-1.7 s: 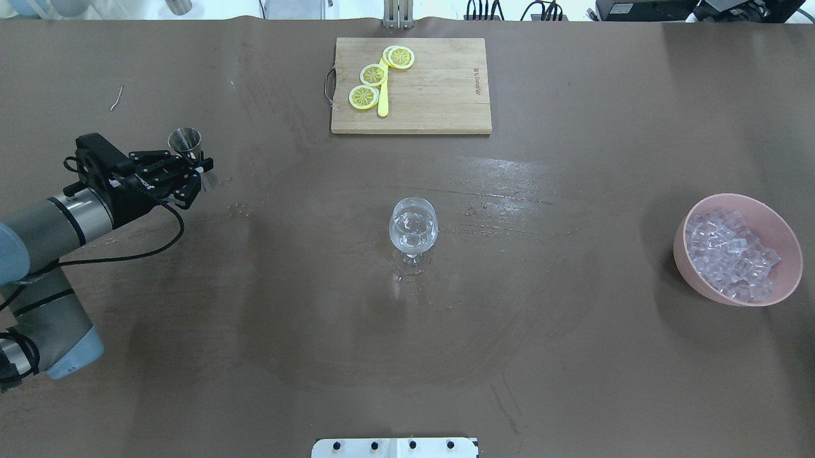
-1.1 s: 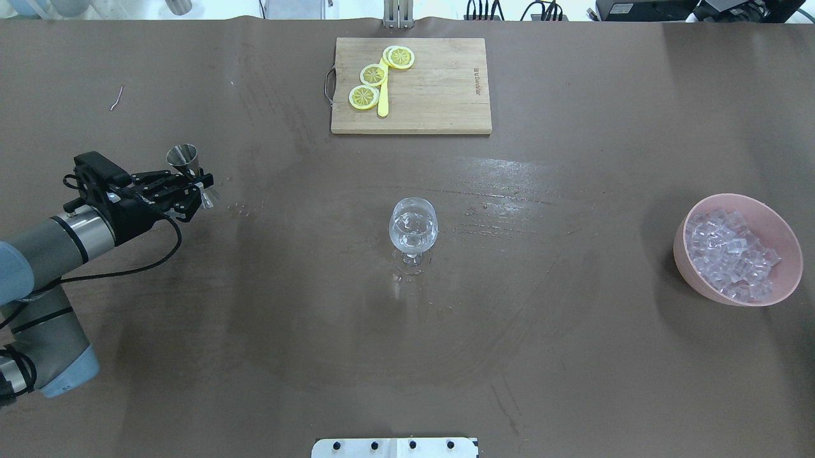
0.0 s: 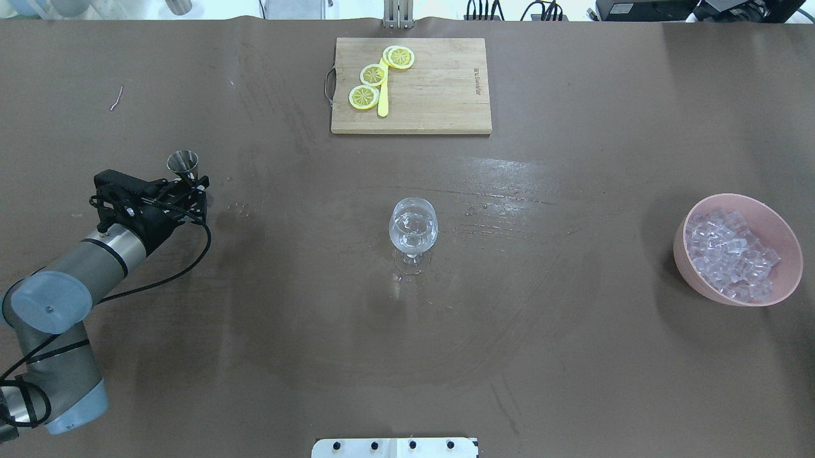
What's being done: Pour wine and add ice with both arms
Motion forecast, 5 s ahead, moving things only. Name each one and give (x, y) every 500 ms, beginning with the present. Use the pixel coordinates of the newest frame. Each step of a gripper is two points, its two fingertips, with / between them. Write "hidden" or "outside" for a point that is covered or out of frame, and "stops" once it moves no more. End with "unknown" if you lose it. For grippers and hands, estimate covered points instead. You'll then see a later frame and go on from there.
steel jigger: (194, 179) (180, 181) (166, 183) (155, 186) (147, 190) (141, 193) (138, 195) stops
robot's left gripper: (198, 176)/(207, 179) (177, 179)/(187, 182) (172, 180)/(182, 182) (165, 182)/(175, 183) (154, 187)/(163, 188) (146, 189)/(156, 191) (144, 190)/(154, 192) (134, 189)/(161, 195) (119, 192)/(162, 201) (98, 203)/(141, 213) (103, 219)/(143, 232)

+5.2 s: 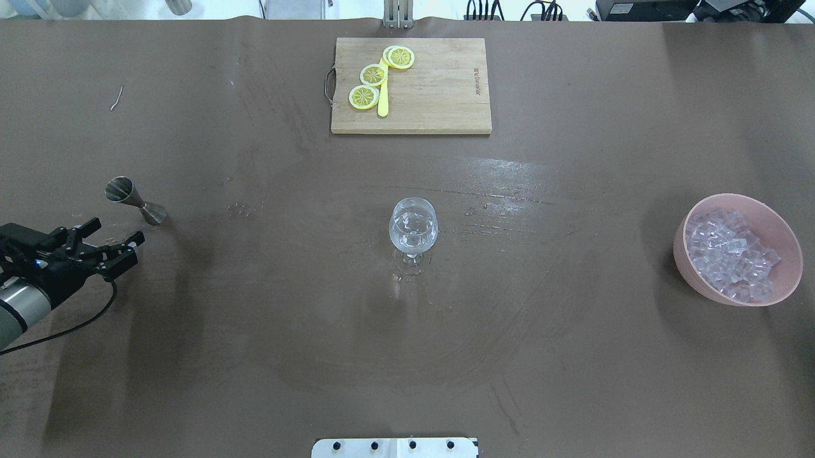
robot's left gripper: (100, 227)/(140, 242) (78, 242)/(113, 264) (6, 179)/(40, 202) outside outside outside stops
robot's right gripper: outside outside outside outside outside outside outside outside outside (781, 207)/outside (738, 221)/(789, 227)

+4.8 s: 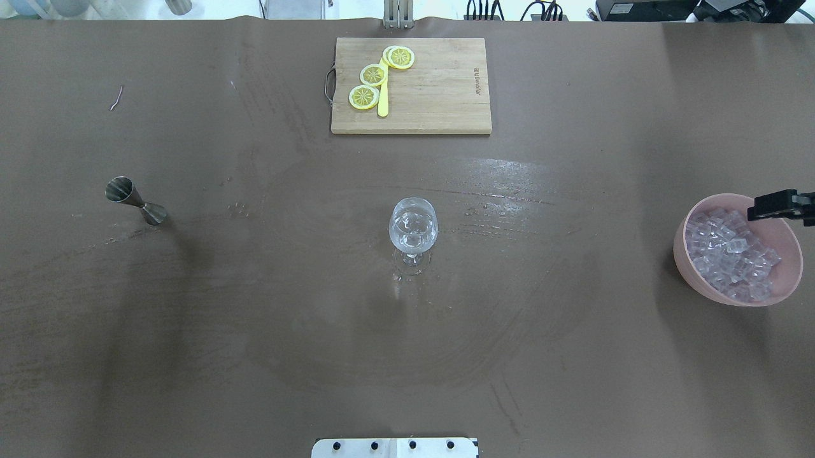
clear ice cube: (731, 247) (731, 247) (731, 247) (731, 247) (731, 247) (731, 247) (722, 237) (691, 211) (614, 172) (558, 160) (499, 173)
robot's right gripper: (752, 216)/(805, 221) (727, 226)/(774, 232) (722, 231)/(759, 235) (717, 236)/(751, 239) (723, 242)/(753, 244) (731, 247)/(746, 248) (725, 242)/(739, 242) (698, 210)/(711, 211) (615, 165)/(629, 165) (526, 152)/(540, 153) (472, 176)/(487, 177)

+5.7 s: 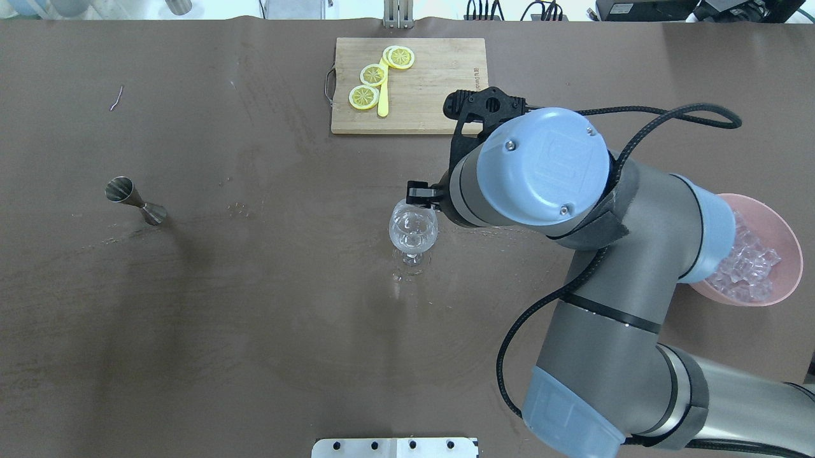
clear ice cube: (411, 202) (388, 209) (372, 209) (367, 208) (367, 209) (387, 219) (411, 231) stops
robot's right gripper: (430, 203)/(447, 204) (414, 210)/(431, 211) (399, 203)/(415, 205) (402, 205)/(419, 206) (394, 204)/(426, 206) (379, 202)/(442, 206) (397, 192)/(461, 199) (496, 151)/(557, 153) (630, 140)/(689, 132) (781, 180)/outside outside

